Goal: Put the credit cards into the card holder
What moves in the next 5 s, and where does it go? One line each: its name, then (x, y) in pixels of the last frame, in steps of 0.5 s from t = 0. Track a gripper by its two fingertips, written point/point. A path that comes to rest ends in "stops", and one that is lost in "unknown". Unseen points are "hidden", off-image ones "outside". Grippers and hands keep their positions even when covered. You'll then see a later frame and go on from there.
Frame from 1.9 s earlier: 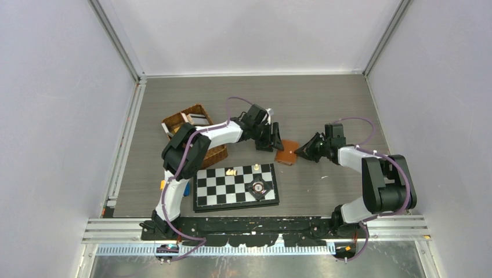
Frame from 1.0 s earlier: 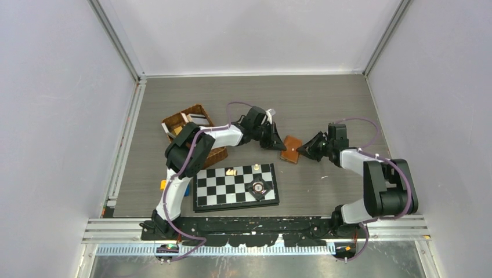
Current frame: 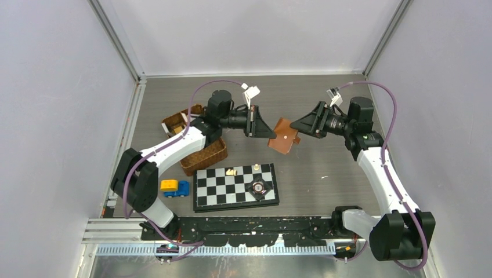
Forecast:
brown leather card holder: (284, 136) (281, 134) (280, 132) (279, 132) (269, 124) (261, 125) (263, 135) stops
robot's left gripper: (276, 135)/(276, 135) (274, 137)/(277, 137) (278, 137)/(278, 137) (278, 135)/(278, 135) (268, 129)/(268, 129) (261, 131)/(262, 131) (261, 140)/(262, 140) (261, 138)/(262, 138) (260, 139)/(262, 139) stops
robot's right gripper: (291, 125)/(295, 128) (290, 123)/(290, 123) (288, 120)/(291, 123) (287, 127)/(291, 131) (294, 131)/(300, 137) (295, 127)/(302, 134) (278, 129)/(284, 133) (274, 134)/(280, 137) (277, 136)/(277, 136) (271, 135)/(271, 135) (267, 137)/(267, 137)

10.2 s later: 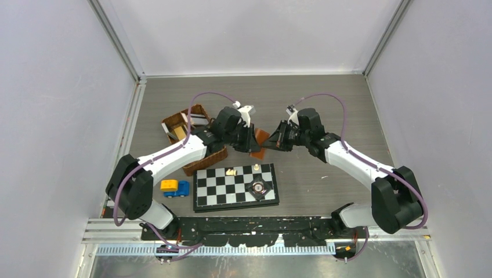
robot's right gripper: (262, 145)/(262, 145) (262, 146)/(262, 146) (261, 146)/(261, 146) (261, 147)/(261, 147) (266, 146)/(266, 146) (268, 143)/(276, 146) (266, 145)/(270, 146) stops

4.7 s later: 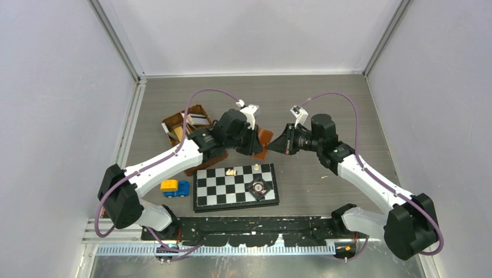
brown leather card holder: (262, 144) (260, 145) (260, 145) (259, 148) (257, 150) (257, 150) (256, 151) (256, 152) (258, 149) (266, 134) (264, 134)
robot's left gripper: (260, 149)/(262, 149) (258, 150)/(259, 150) (257, 150)/(259, 151) (256, 153)/(258, 153) (255, 154)/(257, 155) (255, 155)/(256, 155) (254, 156)/(256, 157) (254, 157)/(256, 158) (255, 154)/(257, 155) (266, 135)/(268, 135) (251, 128)/(269, 129)
robot's right gripper: (268, 147)/(268, 147) (266, 148)/(266, 148) (265, 148)/(265, 148) (262, 151)/(262, 151) (259, 152)/(259, 152) (258, 152)/(258, 152) (258, 153)/(258, 153) (257, 154)/(257, 154) (258, 151)/(259, 151) (290, 132)/(299, 135) (302, 132)/(315, 138)

